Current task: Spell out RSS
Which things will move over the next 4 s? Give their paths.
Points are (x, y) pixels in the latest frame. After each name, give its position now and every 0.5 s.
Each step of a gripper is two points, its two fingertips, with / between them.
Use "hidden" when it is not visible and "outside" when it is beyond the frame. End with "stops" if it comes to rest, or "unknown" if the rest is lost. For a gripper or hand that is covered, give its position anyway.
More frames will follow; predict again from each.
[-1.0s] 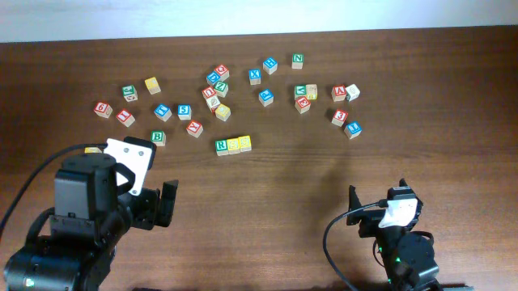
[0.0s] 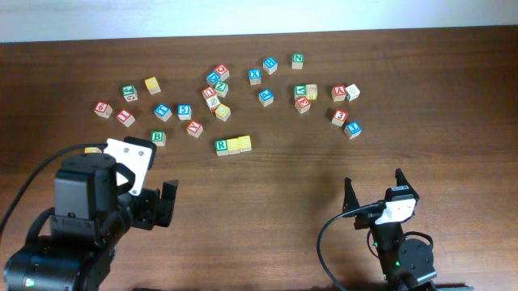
robot's left gripper: (118, 172)/(171, 184) (137, 139)/(185, 148) (146, 182)/(189, 186) (128, 178)/(174, 177) (134, 184)/(178, 184) stops

